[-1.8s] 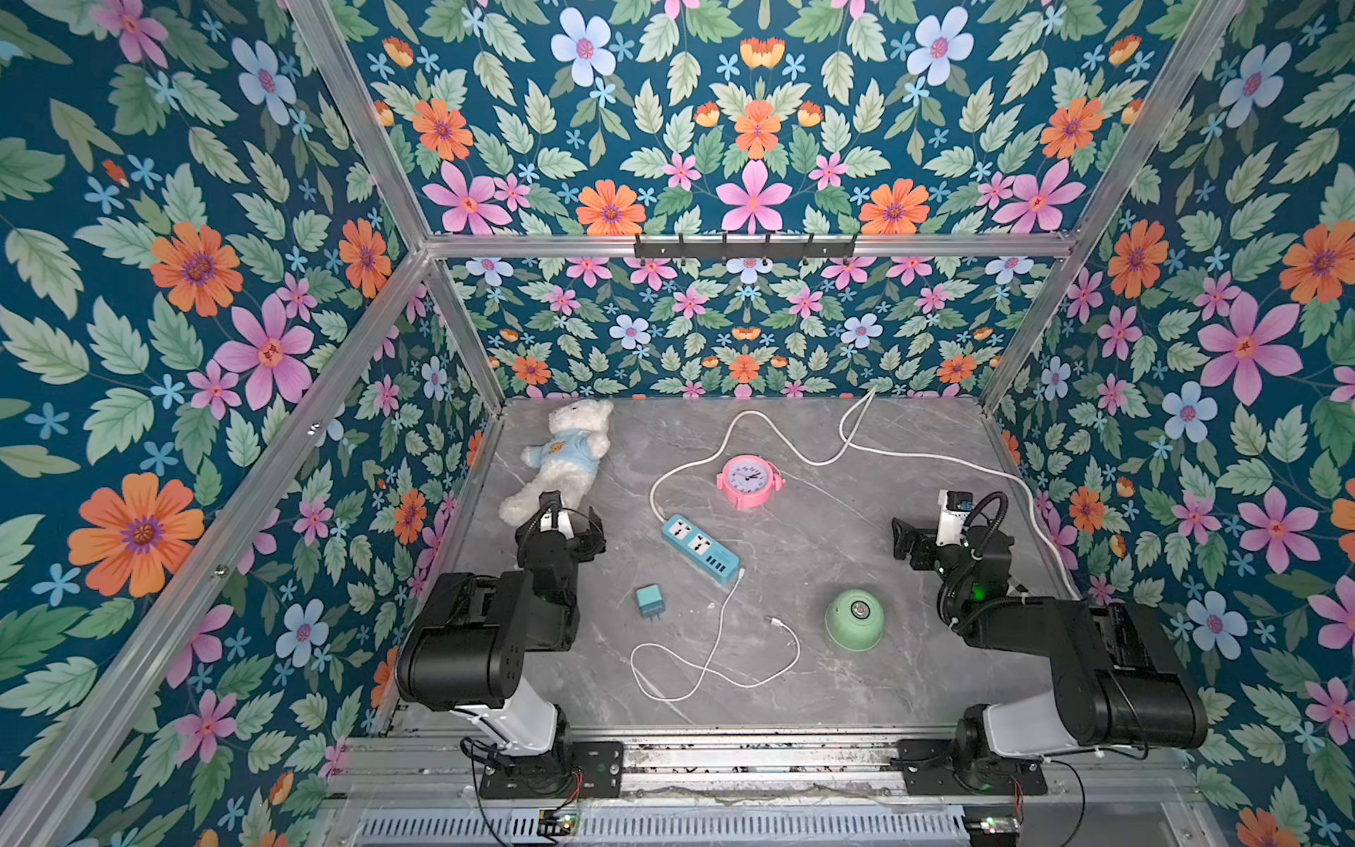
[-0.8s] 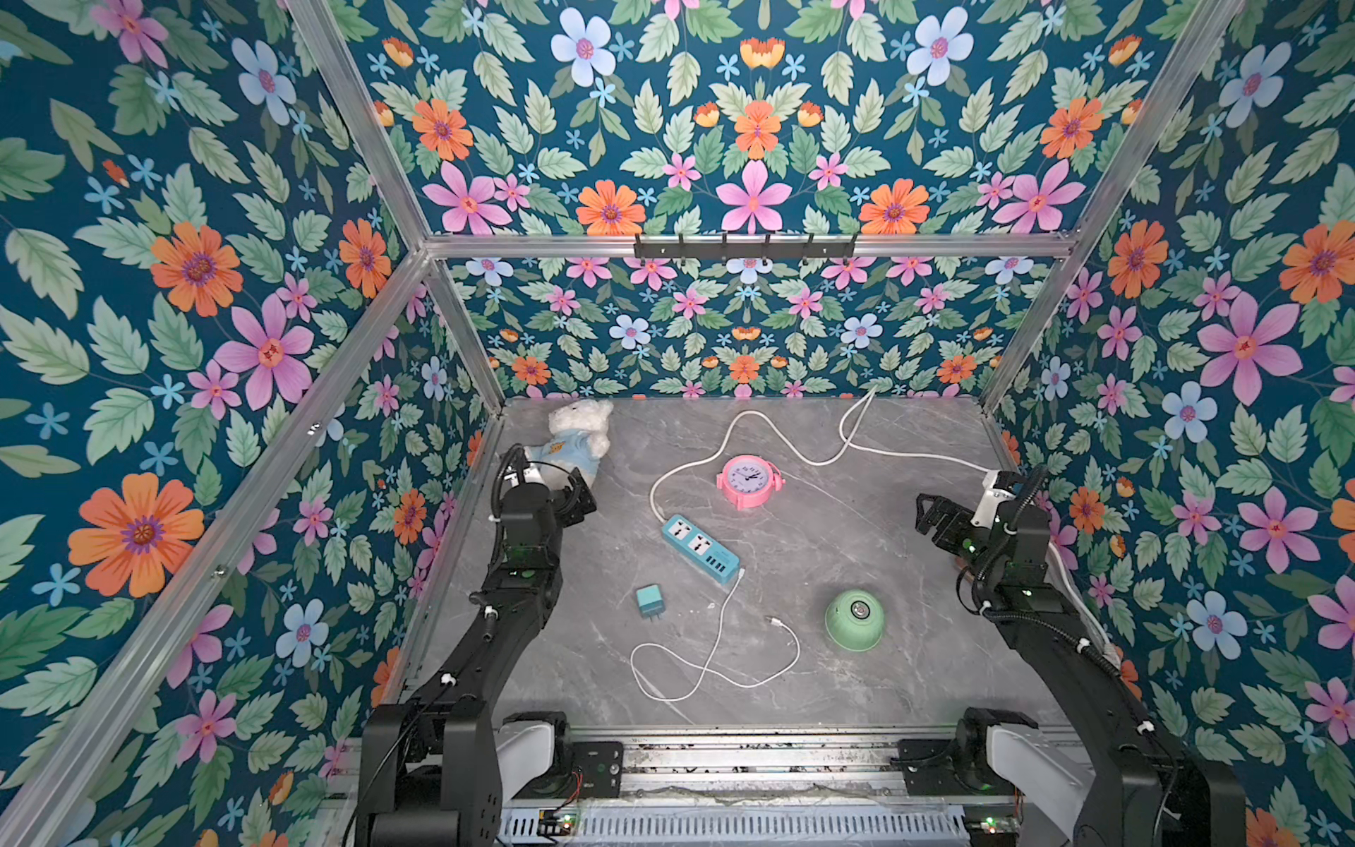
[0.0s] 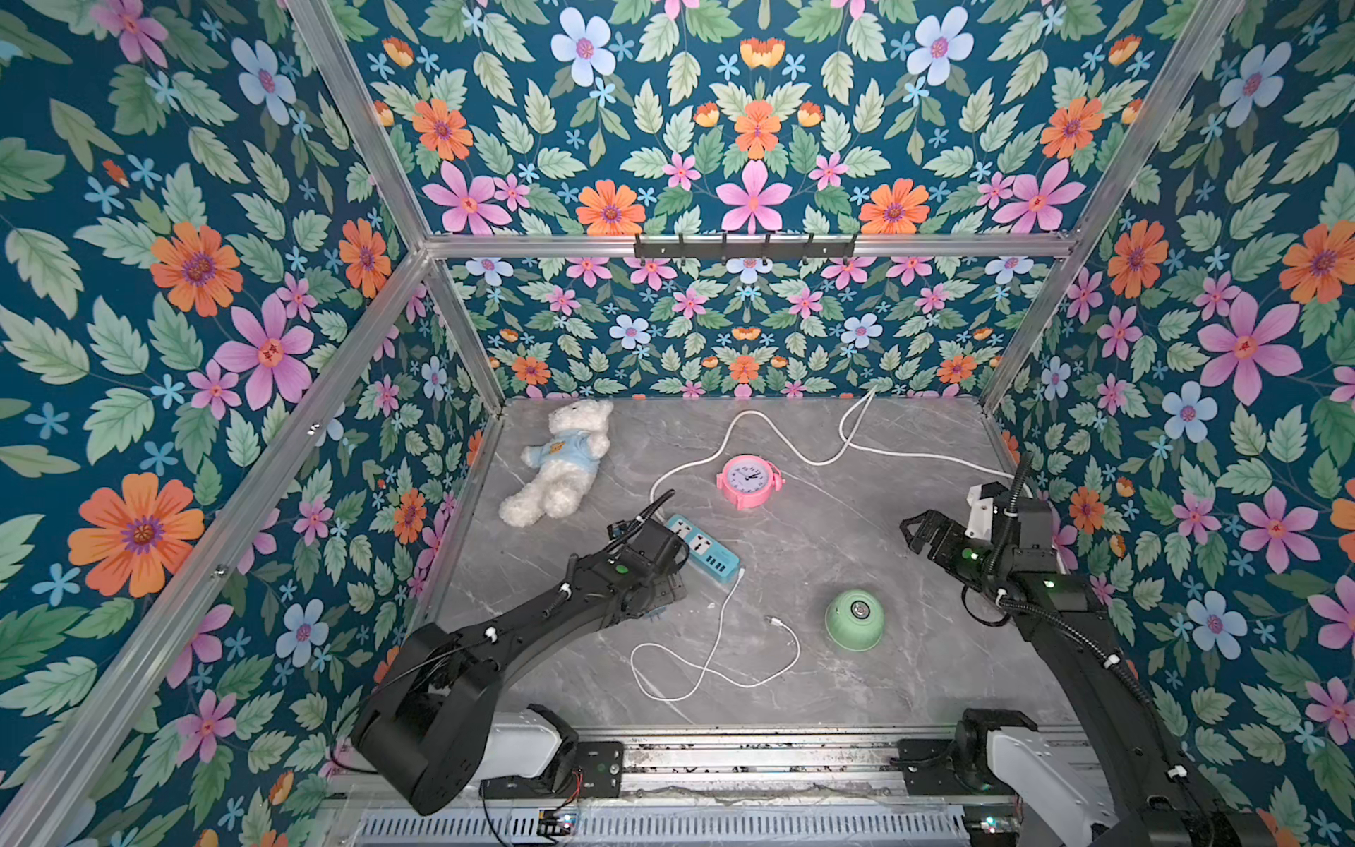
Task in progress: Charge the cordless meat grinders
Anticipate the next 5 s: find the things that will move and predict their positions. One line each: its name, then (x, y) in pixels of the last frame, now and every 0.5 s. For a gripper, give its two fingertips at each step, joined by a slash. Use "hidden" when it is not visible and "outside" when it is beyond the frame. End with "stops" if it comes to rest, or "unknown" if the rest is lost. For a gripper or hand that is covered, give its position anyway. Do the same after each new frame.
robot's left gripper: (619, 604)/(669, 585) (640, 606)/(670, 597) (646, 596)/(668, 592) (695, 535)/(714, 549) (726, 531)/(740, 552) (730, 533)/(744, 554) (720, 530)/(743, 561) (627, 540)/(676, 532) (592, 594)/(624, 554) stops
robot's right gripper: (903, 525)/(943, 551) (906, 529)/(947, 556) (909, 526)/(950, 553) (817, 504)/(854, 517) (735, 530)/(762, 535) (726, 543)/(744, 544) (726, 547)/(736, 547) (725, 517)/(735, 512) (703, 518)/(711, 511) (703, 532)/(712, 524) (707, 530)/(716, 523)

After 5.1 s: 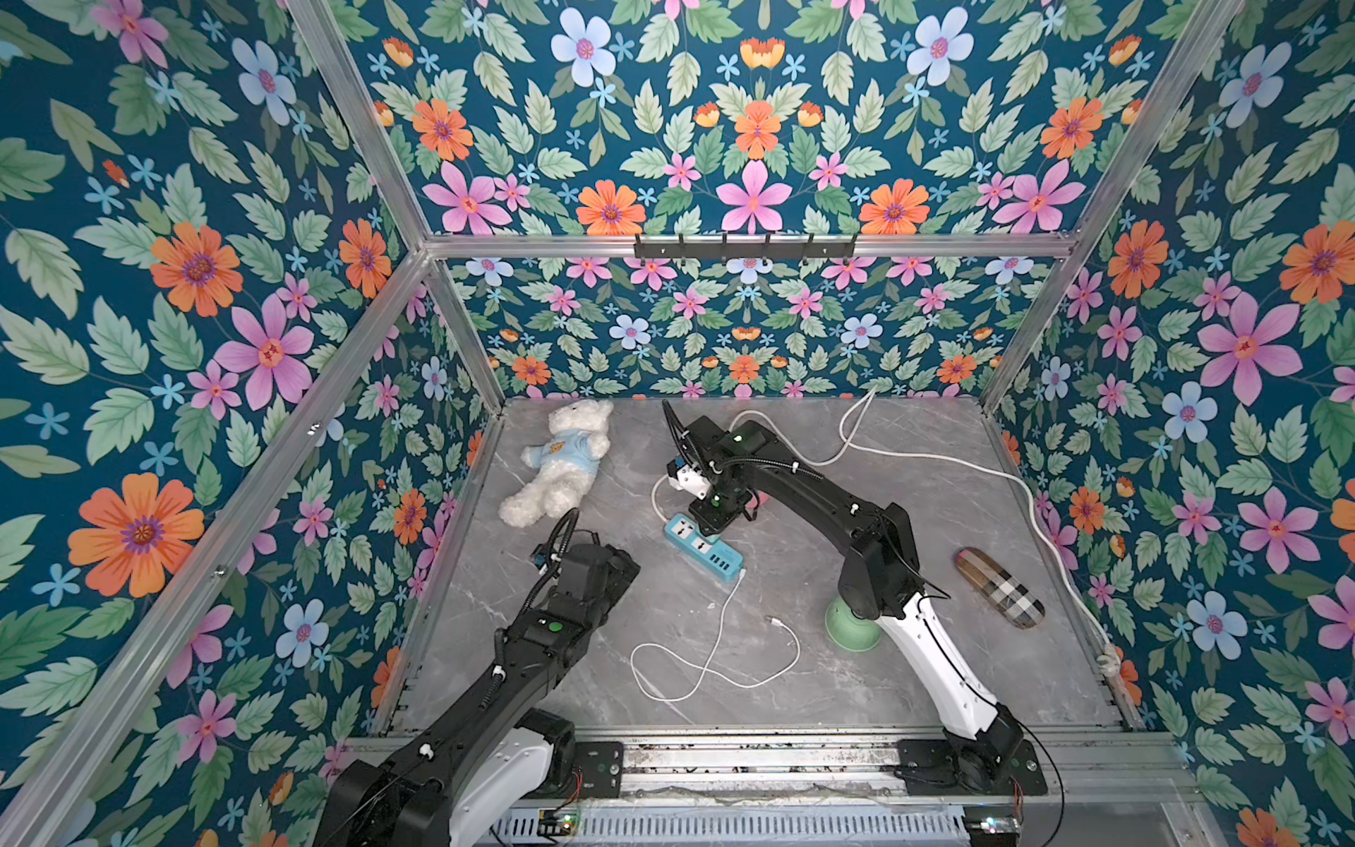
white USB cable: (711, 654) (711, 654) (711, 654) (711, 654) (711, 654) (711, 654) (710, 655) (709, 656) (702, 637) (704, 609) (707, 599)
robot's left gripper: (595, 596)/(626, 555) (594, 596)/(625, 555) (590, 584)/(623, 544) (654, 566)/(696, 550) (636, 587)/(676, 560) (618, 587)/(655, 553) (615, 587)/(651, 553) (611, 588)/(647, 553) (657, 544)/(697, 541) (721, 549)/(734, 579) (743, 561)/(743, 562)
robot's right gripper: (707, 532)/(715, 524) (708, 542)/(716, 533) (689, 529)/(712, 505) (754, 546)/(780, 527) (771, 611)/(790, 590) (768, 617)/(786, 596) (771, 630)/(784, 613) (776, 625)/(778, 622) (763, 558)/(765, 556) (737, 525)/(738, 523) (719, 515)/(720, 513)

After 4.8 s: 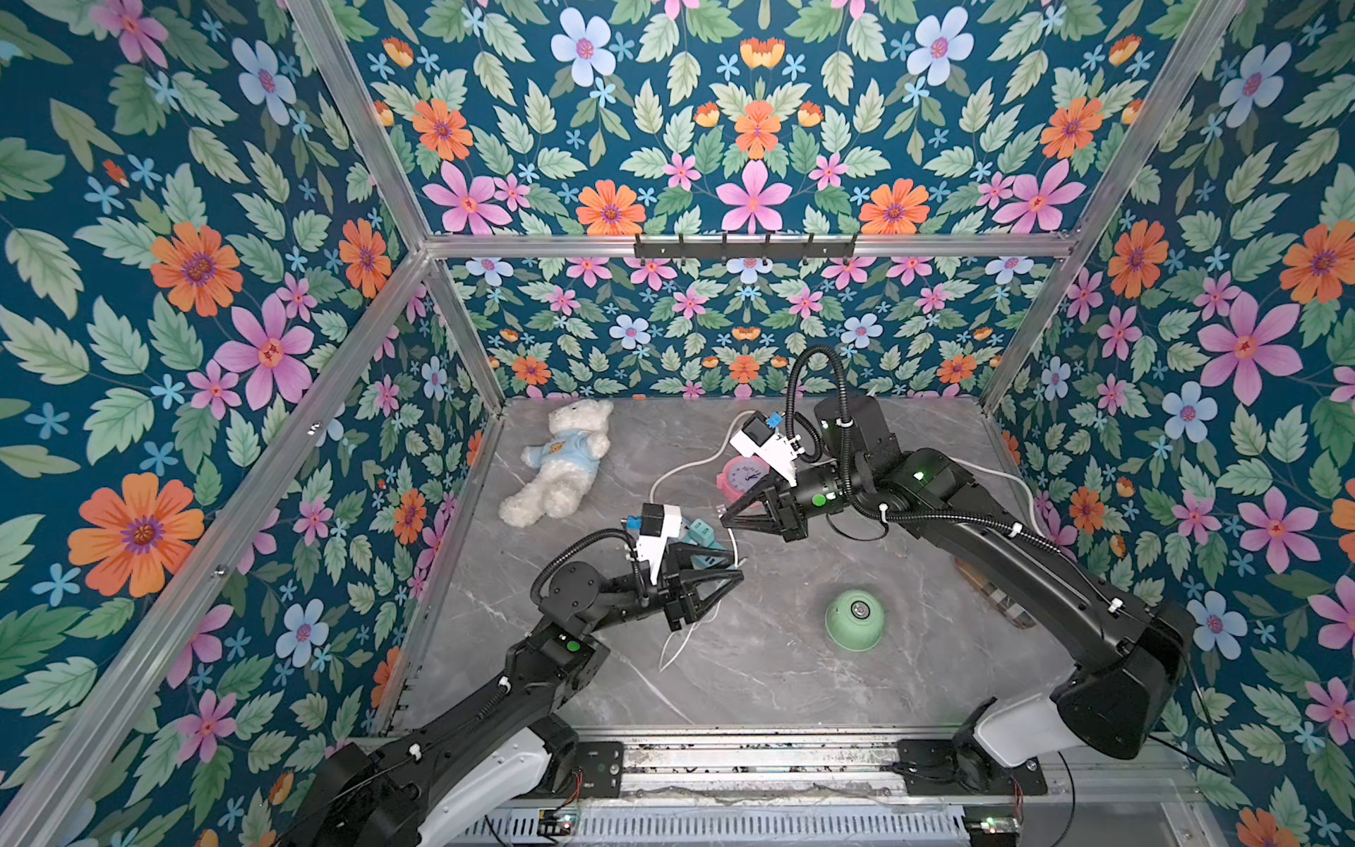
white USB cable: (703, 599) (713, 598) (722, 595) (734, 600) (746, 608) (743, 610) (743, 608) (741, 599) (739, 591) (739, 587) (754, 584)
robot's left gripper: (736, 555)/(741, 573) (743, 554)/(743, 556) (737, 544)/(738, 545) (683, 495)/(708, 505) (687, 528)/(695, 499) (696, 524)/(700, 510) (699, 521)/(699, 520) (704, 503)/(704, 502) (705, 492)/(706, 492) (702, 489)/(702, 488) (683, 498)/(693, 480)
robot's right gripper: (724, 519)/(724, 517) (721, 526)/(726, 510) (712, 517)/(713, 516) (737, 508)/(738, 507) (733, 524)/(733, 522) (717, 530)/(718, 528) (716, 532)/(716, 530) (726, 508)/(741, 500) (711, 493)/(714, 497) stops

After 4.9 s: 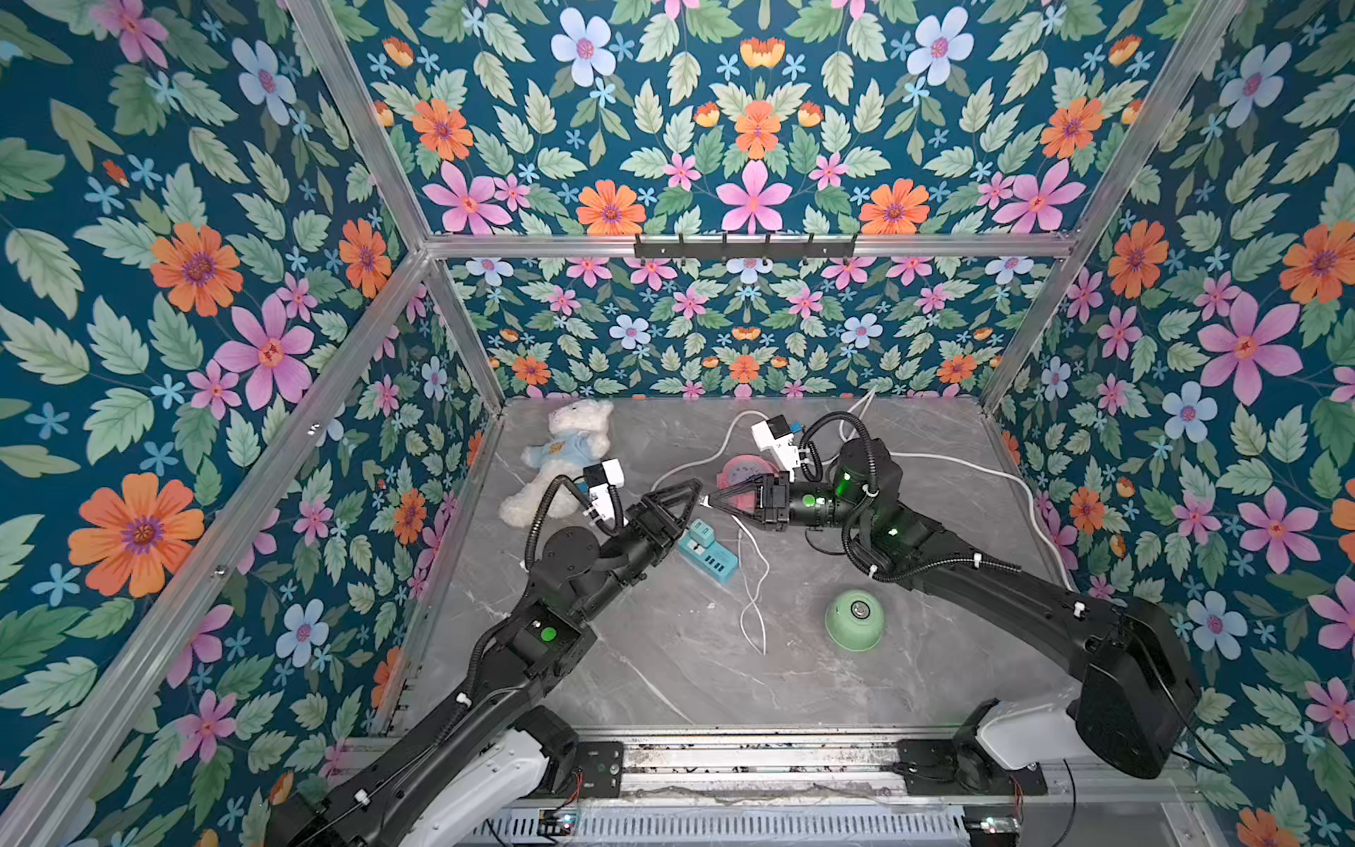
teal USB charger cube: (701, 531) (701, 531) (701, 532) (704, 536) (721, 548) (735, 559) stops
blue power strip: (699, 548) (699, 548) (699, 549) (704, 551) (720, 565) (733, 574) stops
white USB cable: (749, 582) (782, 591) (790, 595) (790, 595) (789, 595) (785, 595) (778, 597) (773, 605) stops
robot's left gripper: (693, 494)/(699, 483) (640, 558)/(660, 528) (636, 508)/(660, 490) (648, 528)/(668, 518) (673, 540)/(686, 536) (674, 537)/(697, 532) (631, 533)/(652, 517) (611, 554)/(630, 533) (607, 560)/(625, 538) stops
robot's right gripper: (711, 496)/(711, 496) (778, 505)/(780, 505) (800, 525)/(802, 525) (800, 522)/(802, 522) (803, 525)/(806, 525) (783, 522)/(786, 521) (758, 528)/(761, 529) (742, 544)/(745, 545) stops

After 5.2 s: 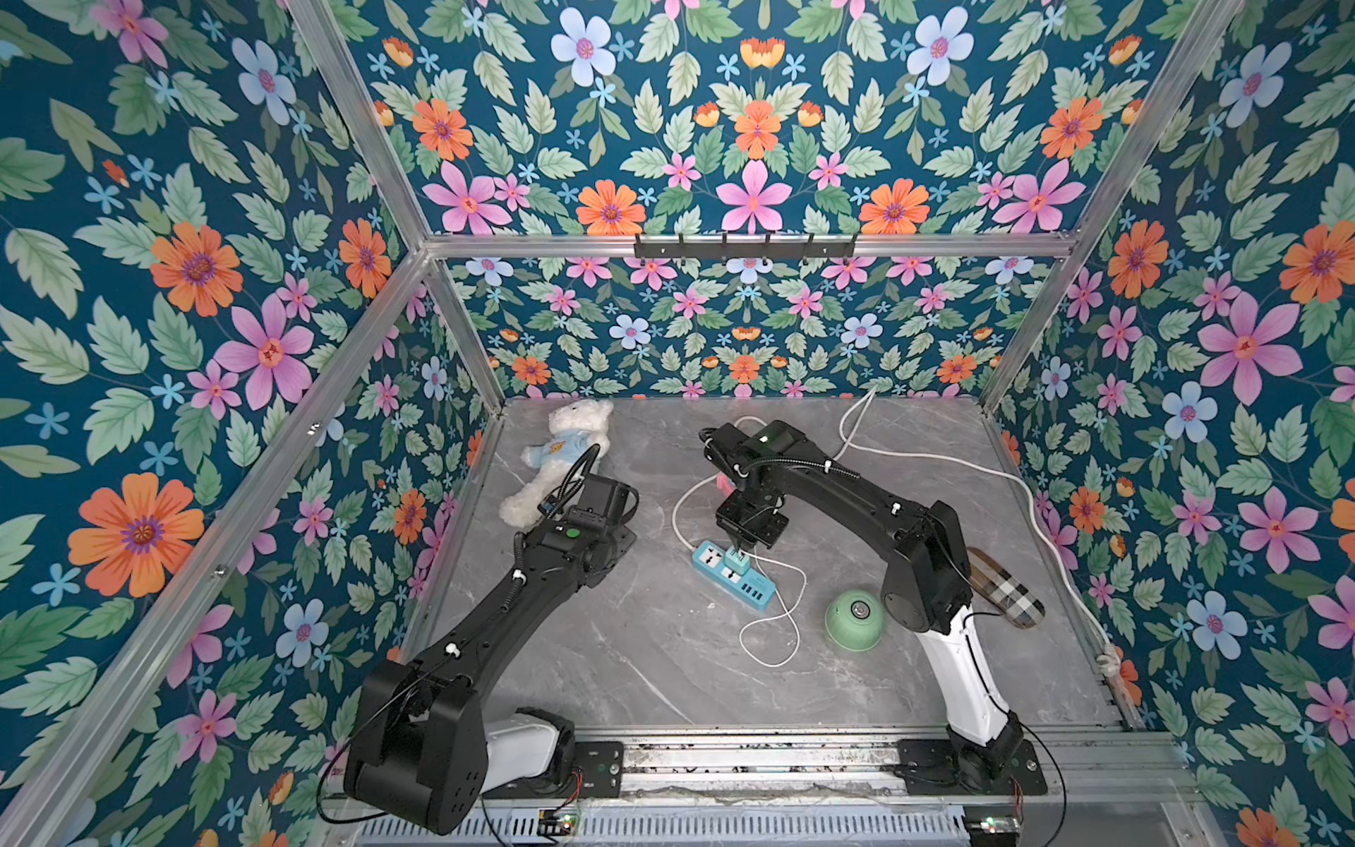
robot's left gripper: (600, 560)/(619, 538) (599, 559)/(618, 538) (598, 560)/(616, 538) (598, 561)/(616, 539) (598, 562)/(617, 540) (598, 561)/(617, 539) (598, 561)/(616, 540) (597, 558)/(614, 536) (597, 550)/(616, 530) (604, 534)/(625, 517) (606, 531)/(627, 514)
robot's right gripper: (743, 550)/(745, 551) (745, 544)/(747, 546) (743, 551)/(746, 553) (744, 552)/(746, 554) (746, 551)/(748, 552) (749, 551)/(751, 553) (749, 555)/(751, 556) (739, 545)/(758, 558) (758, 506)/(779, 519) (750, 516)/(767, 515) (755, 529)/(767, 527)

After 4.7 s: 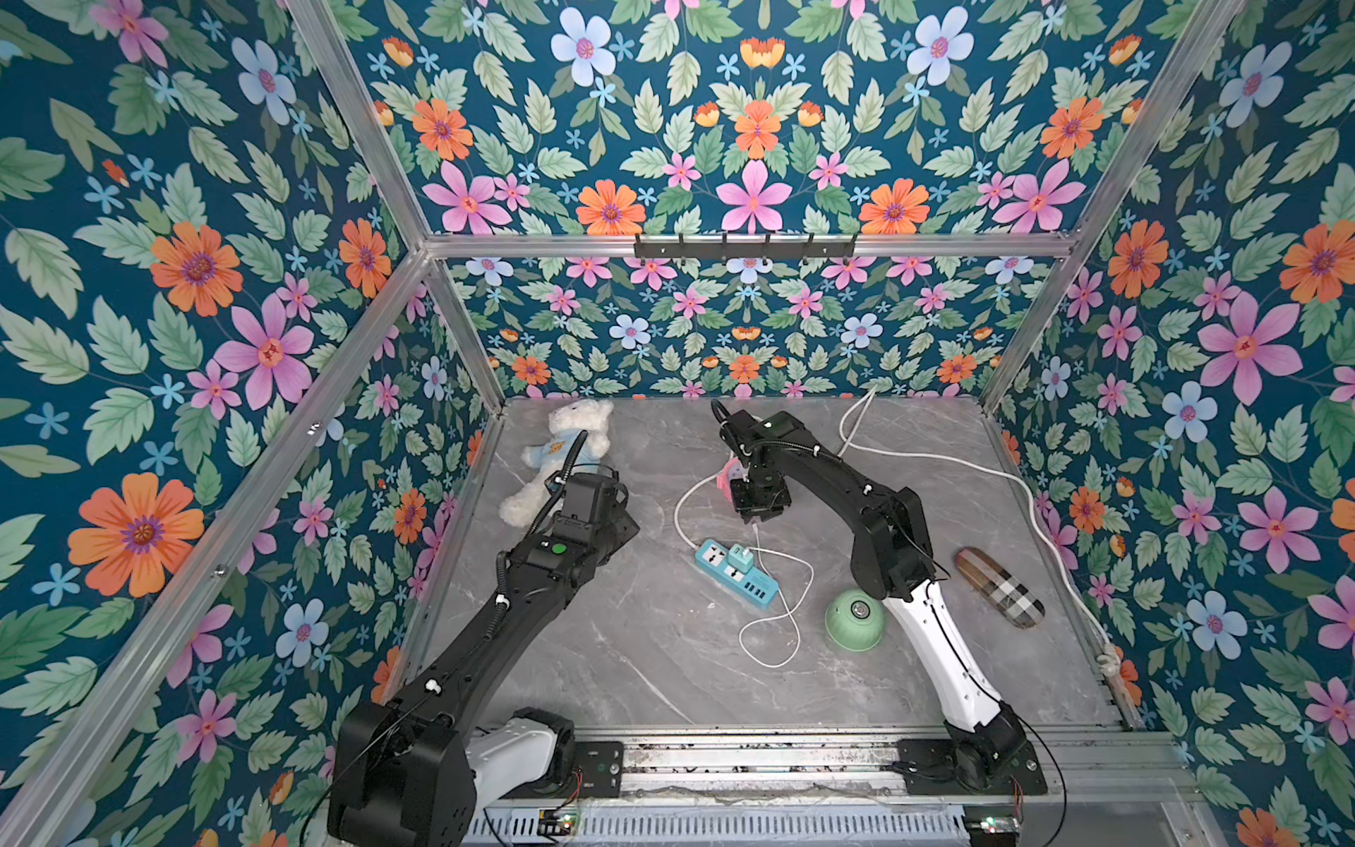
white USB cable: (775, 599) (775, 599) (777, 595) (788, 576) (785, 556) (782, 535) (780, 524) (783, 551) (785, 557) stops
robot's left gripper: (606, 533)/(627, 515) (606, 531)/(626, 514) (604, 507)/(627, 493) (669, 453)/(696, 454) (756, 477)/(781, 494) (779, 481)/(785, 486) (787, 486)/(787, 486) (799, 526)/(799, 527) (800, 538)/(800, 540) (794, 525)/(801, 553) (795, 527)/(799, 539)
robot's right gripper: (748, 520)/(764, 518) (759, 529)/(765, 528) (779, 515)/(781, 515) (808, 473)/(811, 473) (800, 456)/(803, 457) (779, 462)/(781, 463) (797, 438)/(827, 448) (804, 508)/(827, 512) (805, 521)/(815, 523) (803, 527)/(805, 528) (796, 525)/(797, 526)

